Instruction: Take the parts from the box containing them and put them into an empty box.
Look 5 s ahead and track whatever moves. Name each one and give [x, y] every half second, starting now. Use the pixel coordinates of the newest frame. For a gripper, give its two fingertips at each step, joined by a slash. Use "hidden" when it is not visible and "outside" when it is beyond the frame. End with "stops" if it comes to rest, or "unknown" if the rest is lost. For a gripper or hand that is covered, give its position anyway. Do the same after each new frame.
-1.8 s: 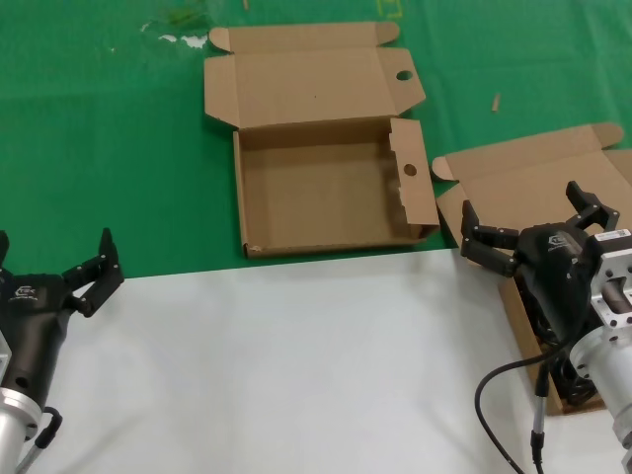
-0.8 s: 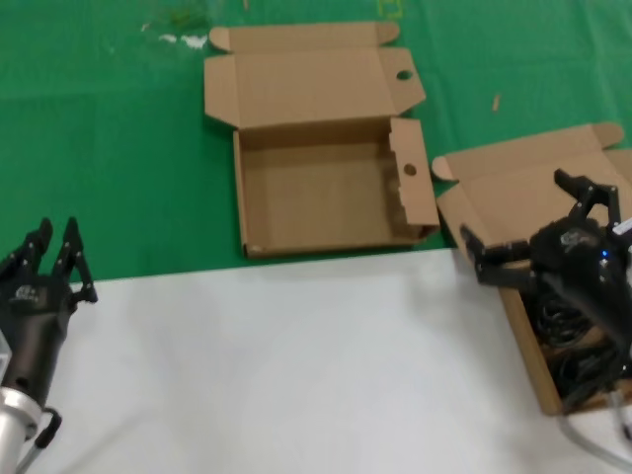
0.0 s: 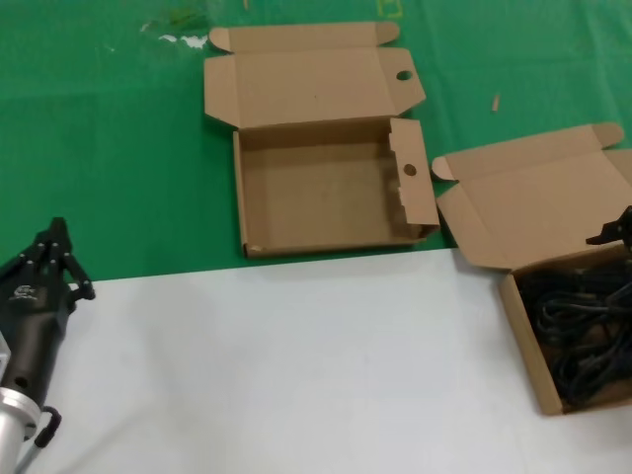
black coiled power cable: [595, 316] [595, 316] [596, 315] [598, 309] [600, 303] [550, 230] [434, 150] [337, 158] [306, 187] [316, 209] [319, 212]
robot's right gripper: [608, 358]/[593, 249] outside/[593, 262] [615, 350]/[582, 269] [595, 336]/[579, 289] [589, 320]/[583, 303] [581, 258]/[578, 248] [417, 159]/[414, 148] [307, 163]/[304, 154] [297, 179]/[294, 168] [296, 190]/[293, 154] [300, 217]/[311, 137]

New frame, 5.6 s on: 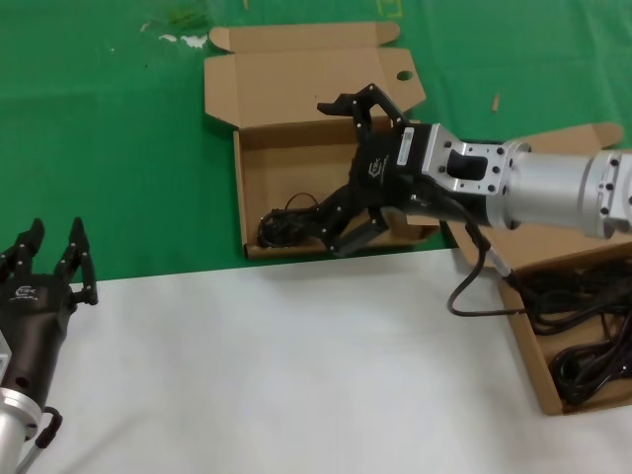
robot's left gripper: [44, 221]/[68, 221] [23, 225]/[86, 225] [4, 232]/[100, 230] outside/[106, 234] stops
robot's right gripper: [294, 221]/[319, 117] [289, 202]/[340, 101] [313, 182]/[387, 100] [364, 176]/[453, 119] [433, 191]/[531, 161] [466, 205]/[566, 186] stops

